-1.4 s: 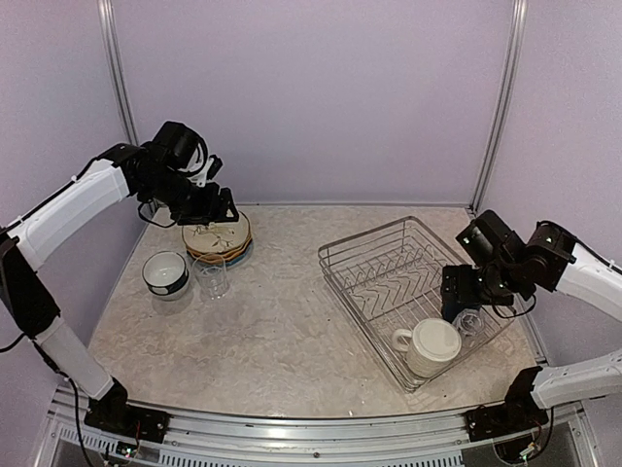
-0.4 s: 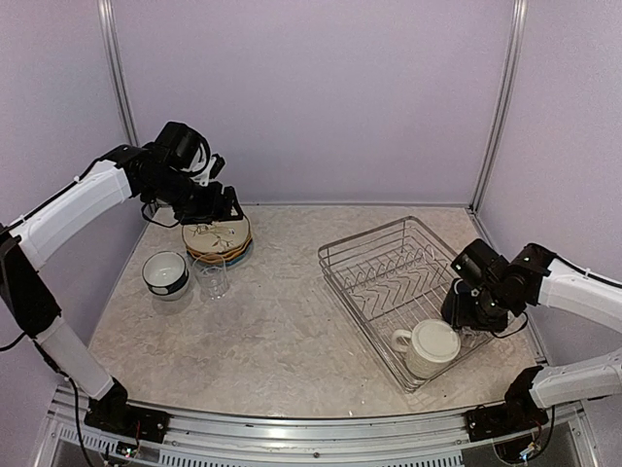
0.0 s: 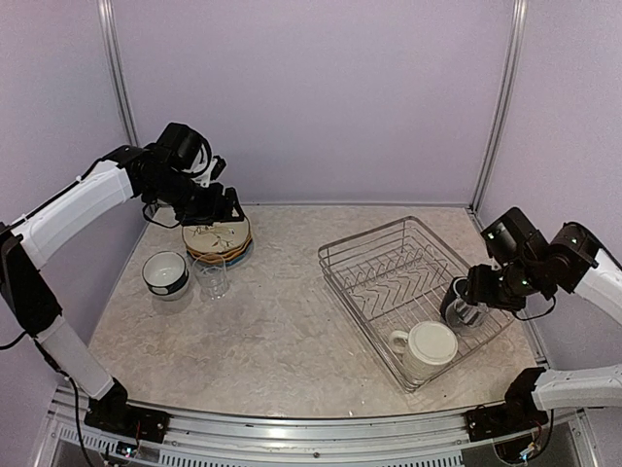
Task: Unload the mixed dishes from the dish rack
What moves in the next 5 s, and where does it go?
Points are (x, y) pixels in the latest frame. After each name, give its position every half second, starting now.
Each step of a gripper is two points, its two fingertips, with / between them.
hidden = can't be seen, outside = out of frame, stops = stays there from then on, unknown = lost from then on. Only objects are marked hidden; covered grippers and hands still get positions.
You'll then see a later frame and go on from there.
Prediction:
clear drinking glass: (466, 312) (415, 273) (363, 233) (308, 211) (295, 213) (287, 222) (250, 228) (206, 244) (203, 253) stops
robot's left gripper: (214, 221)/(243, 218) (223, 222)/(251, 218) (263, 224)/(270, 206) (278, 228)/(278, 206) (280, 221)/(277, 210) (279, 214)/(279, 213) (257, 217)/(257, 216) (216, 233)/(217, 232) (212, 251)/(214, 250) (209, 254)/(219, 250) (204, 245)/(225, 236)
robot's right gripper: (464, 294)/(490, 299) (463, 246)/(484, 255) (376, 208)/(388, 218) (319, 199)/(326, 208) (302, 204)/(306, 214) (303, 203)/(306, 218) (326, 213)/(352, 225) (342, 220)/(374, 228) (344, 219)/(376, 228) (349, 219)/(381, 227) (370, 221)/(406, 228)

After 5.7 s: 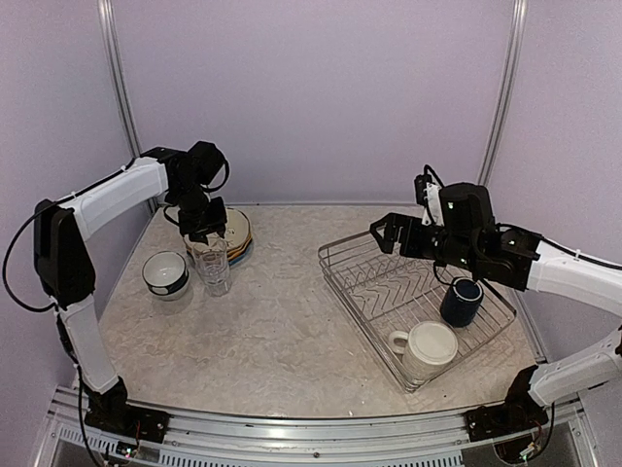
dark blue mug: (461, 303) (461, 303) (461, 303) (461, 303) (461, 303) (457, 298) (446, 271) (400, 236) (337, 209) (297, 206) (288, 211)
robot's left gripper: (208, 241)/(223, 237) (196, 229)/(229, 216) (197, 203)/(229, 185) (202, 203)/(233, 185) (205, 206)/(236, 189) (208, 207)/(239, 190) (212, 210)/(243, 193) (249, 211)/(266, 190) (275, 227)/(281, 208) (279, 222)/(280, 207) (279, 216)/(279, 208)
robot's right gripper: (373, 227)/(408, 233) (390, 236)/(429, 240) (443, 268)/(483, 274) (451, 281)/(489, 291) (444, 290)/(481, 299) (445, 292)/(477, 299) (442, 264)/(470, 275) (408, 217)/(421, 230) (339, 199)/(348, 212) (297, 193)/(303, 207) (287, 199)/(291, 213)

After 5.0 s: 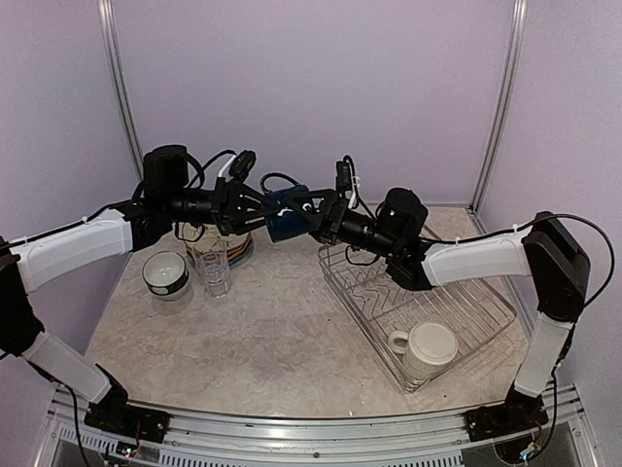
dark blue mug: (288, 211) (290, 217) (287, 227) (279, 238) (269, 259) (227, 299) (169, 337) (173, 339) stops
robot's left gripper: (279, 216)/(278, 208) (278, 212)/(278, 210) (279, 221)/(279, 220) (278, 237)/(279, 236) (292, 247)/(293, 246) (223, 308)/(226, 308) (185, 338)/(187, 338) (177, 345)/(193, 342) (161, 330)/(191, 320) (157, 224)/(186, 209) (210, 175)/(240, 170)
robot's right gripper: (287, 199)/(291, 213) (287, 200)/(291, 214) (318, 207)/(329, 219) (382, 202)/(405, 213) (432, 215)/(461, 227) (427, 226)/(458, 234) (427, 223)/(458, 230) (422, 230)/(455, 236) (412, 258)/(448, 254) (389, 318)/(417, 298) (389, 343)/(407, 325)

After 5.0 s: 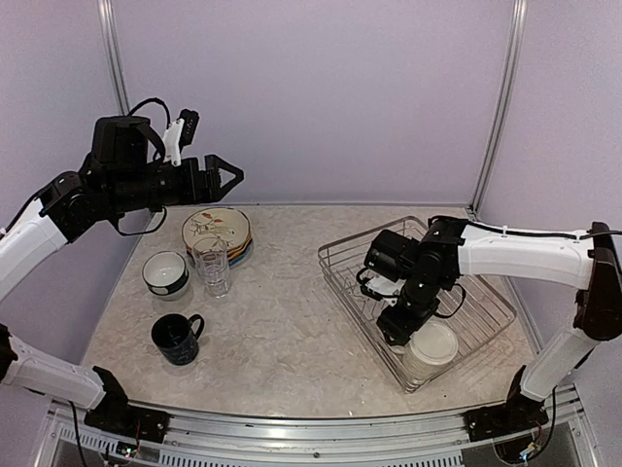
white ribbed mug: (429, 349) (430, 349) (433, 347) (437, 346) (434, 339) (425, 323) (422, 300) (411, 280) (402, 263) (389, 258) (355, 265)
robot's left gripper: (211, 179)/(241, 175) (203, 180)/(232, 176) (202, 179)/(231, 175) (200, 178)/(229, 174) (201, 178)/(229, 175) (217, 192)/(246, 187) (254, 211)/(275, 194) (339, 244)/(355, 220) (384, 251)/(392, 229) (400, 256)/(401, 247) (396, 251)/(396, 248)
robot's right gripper: (388, 343)/(406, 325) (389, 340)/(403, 327) (403, 323)/(417, 313) (408, 329)/(422, 321) (409, 321)/(413, 318) (405, 288)/(409, 286) (419, 265)/(424, 264) (418, 238)/(420, 238) (416, 217)/(418, 217) (416, 209)/(417, 209) (408, 212)/(409, 212)

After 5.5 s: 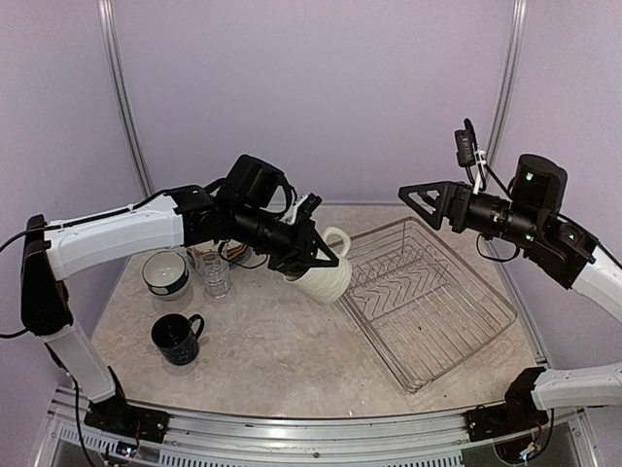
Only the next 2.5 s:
white ribbed mug: (320, 271) (243, 310) (239, 323) (239, 329) stops
robot's left gripper: (334, 265)/(337, 263) (260, 310)/(264, 310) (257, 325)/(260, 325) (243, 322)/(266, 324) (217, 209)/(247, 199) (141, 132)/(163, 114)
robot's right gripper: (401, 191)/(419, 190) (420, 197)/(446, 197) (433, 195)/(460, 196) (436, 195)/(465, 196) (453, 184)/(485, 184) (492, 169)/(520, 168)

